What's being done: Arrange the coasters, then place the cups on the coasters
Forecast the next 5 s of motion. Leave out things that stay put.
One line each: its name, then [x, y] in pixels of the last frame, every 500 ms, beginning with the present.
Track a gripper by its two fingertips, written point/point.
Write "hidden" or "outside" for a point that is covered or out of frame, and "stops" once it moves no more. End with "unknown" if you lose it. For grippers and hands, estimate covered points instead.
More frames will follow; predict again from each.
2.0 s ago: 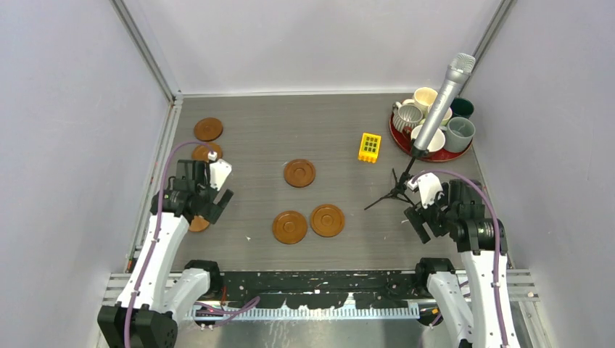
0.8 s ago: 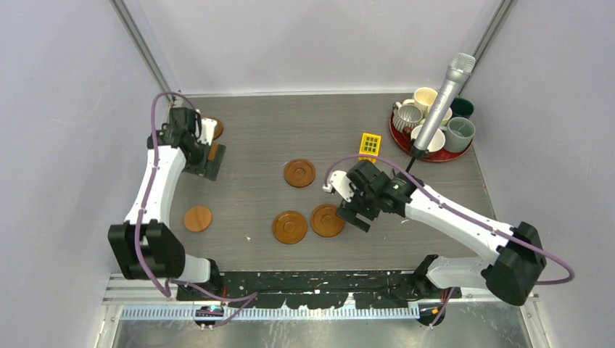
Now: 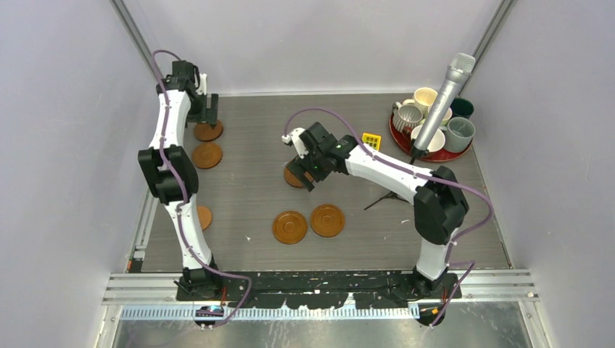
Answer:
dark brown wooden coaster: [209, 129] [209, 129] [209, 129] [215, 130] [221, 139] [228, 148] [244, 148] [257, 148] [262, 147] stops
dark brown wooden coaster: [300, 173] [300, 173] [300, 173] [300, 173] [298, 172] [296, 170] [304, 156] [310, 147] stops
robot's left gripper: [188, 126]/[213, 127] [188, 130]/[207, 128] [193, 130]/[209, 128] [202, 131]/[212, 130] [212, 140]/[220, 140] [215, 147]/[223, 147] [229, 150]/[237, 151] [248, 144]/[256, 145] [246, 142]/[259, 144] [229, 129]/[251, 131] [177, 158]/[201, 154]
robot's right gripper: [305, 185]/[322, 168] [295, 174]/[311, 160] [299, 177]/[314, 164] [307, 179]/[321, 167] [306, 176]/[319, 165] [298, 165]/[308, 158] [299, 153]/[308, 147] [315, 143]/[324, 138] [316, 144]/[325, 138] [300, 142]/[315, 133] [291, 171]/[307, 156]

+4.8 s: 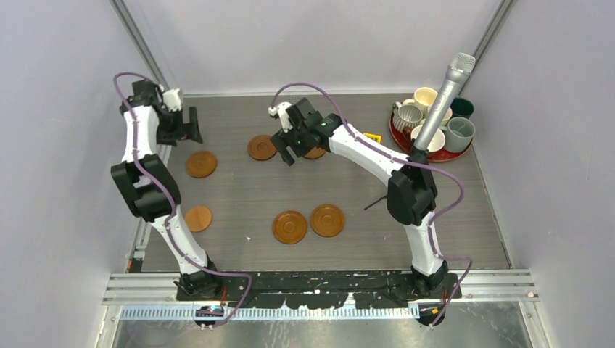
dark brown wooden coaster: [202, 163] [202, 163] [202, 163] [206, 161] [214, 155] [217, 150] stops
robot's left gripper: [179, 144]/[204, 141] [180, 163]/[202, 160] [182, 169]/[199, 167] [188, 167]/[199, 165] [201, 155]/[210, 155] [204, 150]/[212, 150] [201, 147]/[212, 147] [193, 125]/[214, 125] [212, 163]/[231, 167] [251, 207]/[266, 224] [275, 208]/[284, 231]
robot's right gripper: [286, 160]/[303, 145] [302, 189]/[318, 174] [304, 191]/[319, 176] [307, 192]/[323, 177] [308, 189]/[324, 174] [308, 189]/[325, 173] [308, 187]/[324, 171] [300, 175]/[316, 158] [328, 206]/[341, 186] [338, 221]/[350, 202] [332, 218]/[345, 201]

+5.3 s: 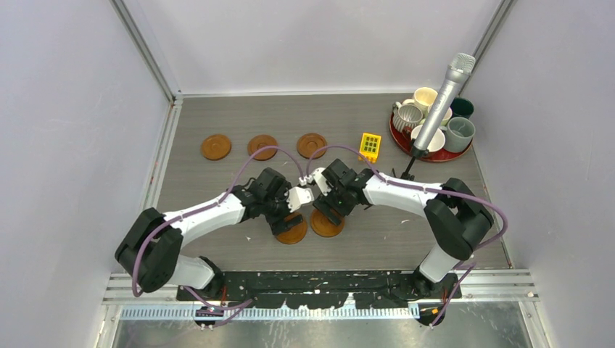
dark brown wooden coaster: [289, 227] [286, 226] [267, 218] [259, 213] [259, 213] [259, 213] [258, 208] [257, 205] [257, 205] [258, 200] [258, 200]
dark brown wooden coaster: [328, 220] [329, 221] [329, 221] [326, 218] [319, 212] [315, 208] [313, 207] [314, 203] [315, 197] stops
robot's left gripper: [282, 207]/[289, 229] [279, 208]/[284, 223] [258, 203]/[263, 214] [248, 196]/[254, 205] [248, 196]/[255, 205] [248, 194]/[258, 208] [250, 192]/[256, 201] [250, 190]/[256, 199] [250, 190]/[257, 199] [252, 186]/[259, 195] [251, 181]/[261, 192]
robot's right gripper: [332, 221]/[344, 205] [334, 218]/[346, 204] [330, 214]/[339, 203] [328, 214]/[337, 204] [315, 201]/[324, 193] [314, 200]/[324, 192] [314, 200]/[324, 192] [316, 195]/[326, 186] [317, 191]/[327, 184] [316, 192]/[327, 184] [312, 191]/[324, 182]

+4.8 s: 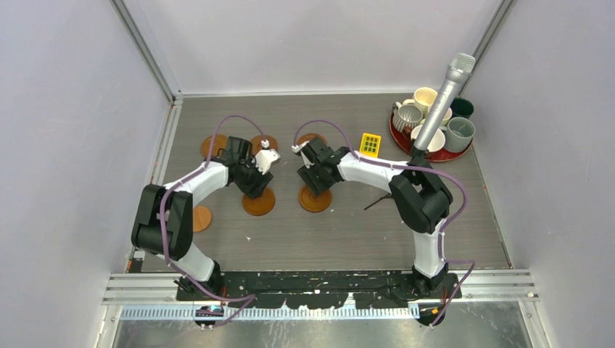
small light wooden coaster: [198, 218] [198, 218] [198, 218] [198, 218] [199, 216] [202, 208] [205, 201] stops
robot's left gripper: [252, 184]/[261, 194] [233, 178]/[248, 190] [176, 203]/[194, 210] [180, 218]/[194, 225] [185, 216]/[198, 221] [188, 206]/[199, 208] [193, 200]/[203, 201] [192, 195]/[206, 197] [186, 177]/[207, 181] [196, 173]/[215, 177] [197, 172]/[217, 175]
robot's right gripper: [315, 193]/[326, 184] [307, 190]/[322, 178] [309, 196]/[323, 181] [312, 199]/[326, 184] [313, 199]/[327, 183] [314, 197]/[329, 182] [315, 196]/[330, 181] [315, 195]/[330, 180] [337, 204]/[348, 185] [371, 201]/[379, 182] [381, 203]/[387, 187]

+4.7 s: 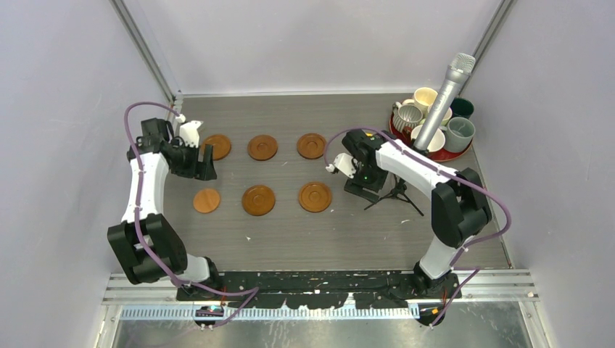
silver microphone on tripod: [427, 134] [435, 138] [444, 143] [464, 152] [489, 162] [510, 169] stops
yellow toy block: hidden hidden [369, 147] [369, 147] [369, 147] [369, 147] [369, 147] [369, 147] [368, 145] [361, 133] [354, 115]
robot's left gripper: [196, 172]/[216, 176] [199, 171]/[219, 175] [202, 169]/[222, 173] [208, 166]/[227, 171] [213, 164]/[232, 170] [217, 164]/[235, 170] [219, 162]/[238, 168] [220, 160]/[238, 166] [217, 158]/[236, 164] [214, 162]/[234, 169] [213, 165]/[233, 171]
robot's right gripper: [375, 202]/[382, 184] [386, 203]/[390, 189] [396, 207]/[399, 197] [412, 218]/[415, 208] [430, 227]/[433, 217] [445, 231]/[449, 221] [436, 218]/[445, 200] [388, 178]/[407, 168] [368, 170]/[381, 166] [357, 146]/[367, 142] [351, 130]/[361, 125]

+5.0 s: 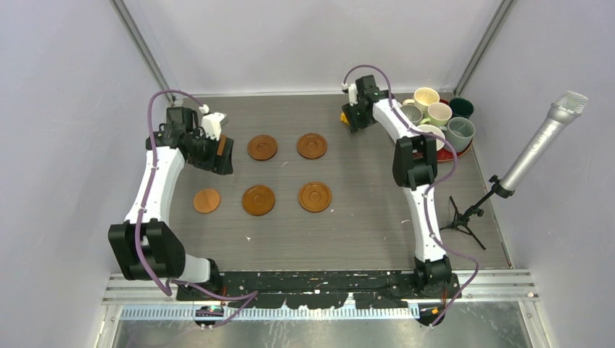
round red tray: [431, 131] [431, 131] [431, 131] [431, 131] [430, 131] [424, 135] [415, 142] [401, 155] [392, 166] [387, 174] [386, 178]
cream mug: [425, 100] [425, 100] [425, 100] [425, 100] [423, 101] [414, 105] [402, 112] [384, 124] [373, 136] [365, 146] [363, 149]
light green mug: [438, 115] [438, 115] [438, 115] [438, 115] [437, 116] [429, 120] [419, 126] [403, 139] [394, 150] [388, 159] [387, 162]
wide white cup: [428, 138] [428, 138] [428, 138] [428, 138] [426, 140] [419, 146] [411, 155] [400, 170] [395, 184] [392, 195] [391, 199]
grey-green mug: [458, 134] [458, 134] [458, 134] [458, 134] [457, 134] [450, 137] [441, 142] [427, 152] [419, 161] [414, 169] [413, 172]
dark green mug: [460, 110] [460, 110] [460, 110] [460, 110] [459, 110] [449, 114] [437, 118] [420, 127] [409, 136] [403, 144] [402, 147]
robot's right gripper: [351, 131]/[362, 126] [380, 132]/[394, 126] [388, 142]/[399, 137] [389, 148]/[398, 144] [392, 147]/[396, 144] [394, 147]/[395, 146] [379, 162]/[380, 161] [368, 181]/[368, 180] [362, 197]/[363, 196] [359, 207]/[360, 206] [354, 217]/[359, 209]

